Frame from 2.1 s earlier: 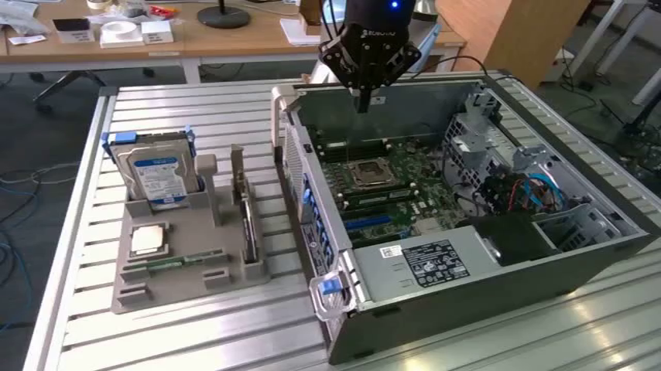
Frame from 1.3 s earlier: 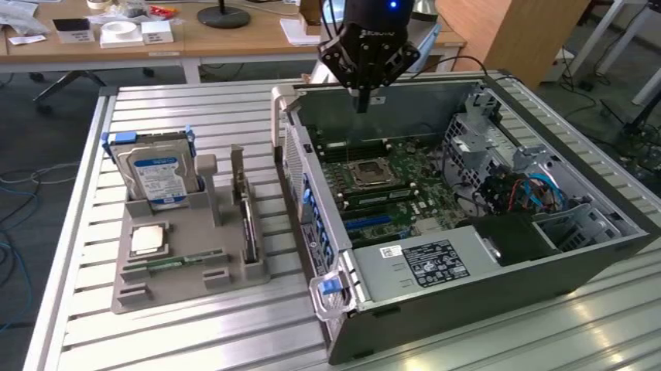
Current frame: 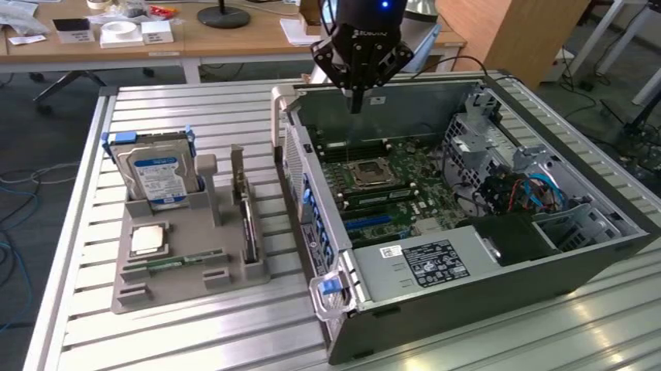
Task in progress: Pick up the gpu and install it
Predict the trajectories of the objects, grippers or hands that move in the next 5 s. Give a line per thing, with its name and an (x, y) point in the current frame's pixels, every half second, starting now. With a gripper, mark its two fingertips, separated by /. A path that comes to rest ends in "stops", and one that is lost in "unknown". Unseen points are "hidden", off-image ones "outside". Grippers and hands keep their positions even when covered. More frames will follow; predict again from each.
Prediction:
gripper: (352, 109)/(352, 109) (350, 109)/(349, 109) (347, 109)/(347, 109) (345, 109)/(344, 109) (343, 109)/(342, 109) (341, 110)/(340, 110) (339, 110)/(338, 110) (337, 110)/(336, 110) (334, 110)/(334, 110) stops

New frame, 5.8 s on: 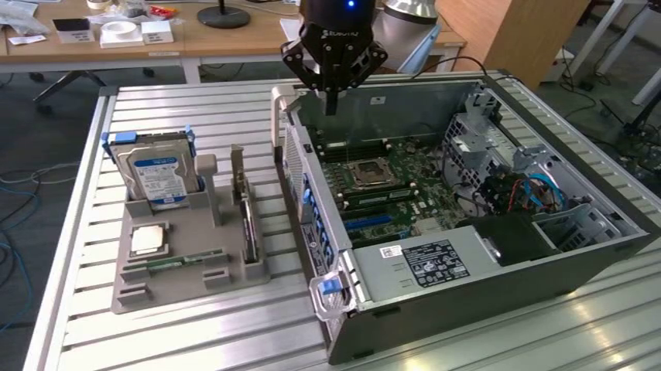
gripper: (328, 111)/(327, 111) (326, 111)/(326, 111) (324, 111)/(324, 111) (320, 112)/(319, 112) (315, 112)/(315, 112) (311, 112)/(311, 112) (307, 113)/(306, 113) (302, 113)/(302, 113) (297, 114)/(296, 114) (291, 114)/(291, 114) (286, 115)/(285, 115)

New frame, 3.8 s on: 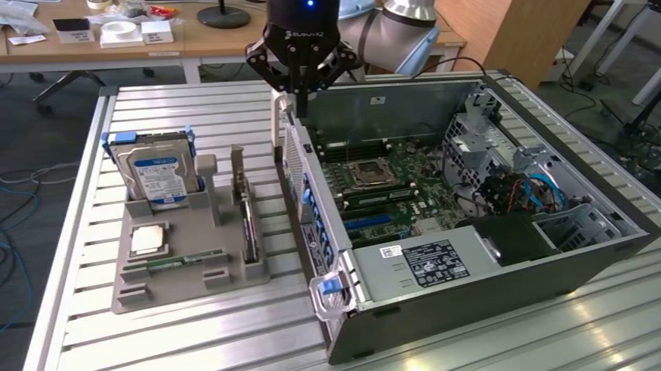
gripper: (299, 113)/(298, 114) (294, 114)/(293, 114) (288, 115)/(287, 115) (283, 115)/(282, 115) (278, 116)/(278, 116) (269, 117)/(269, 117) (261, 118)/(261, 118) (253, 119)/(252, 119) (245, 120)/(245, 120) (239, 121)/(239, 121) (235, 122)/(234, 122)

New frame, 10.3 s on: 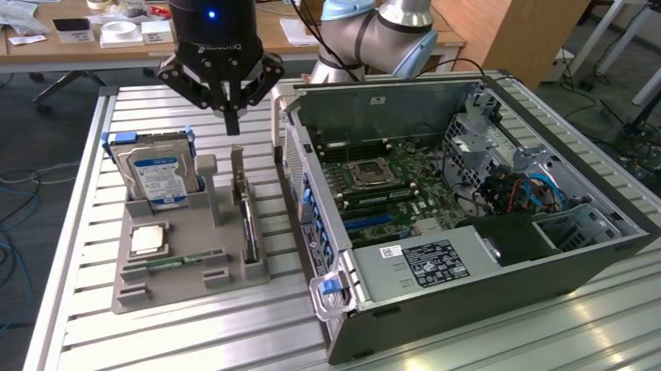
gripper: (233, 132)/(233, 132) (233, 133)/(233, 133) (234, 135)/(233, 135) (234, 136)/(233, 136) (234, 137)/(234, 137) (234, 138)/(234, 139) (235, 140)/(234, 140) (235, 142)/(234, 142) (235, 145)/(235, 145) (235, 148)/(235, 148) (235, 151)/(235, 151)

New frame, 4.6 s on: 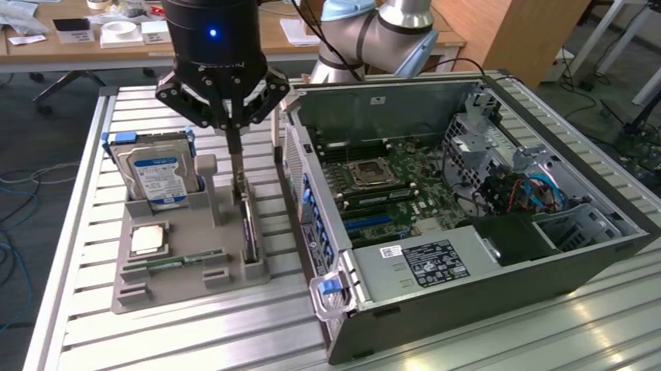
gripper: (235, 149)/(235, 149) (235, 151)/(235, 151) (235, 152)/(235, 152) (236, 155)/(235, 156) (236, 158)/(236, 158) (237, 162)/(236, 162) (237, 162)/(236, 162) (237, 162)/(236, 162) (237, 162)/(236, 162) (244, 162)/(229, 163) (250, 160)/(222, 163)

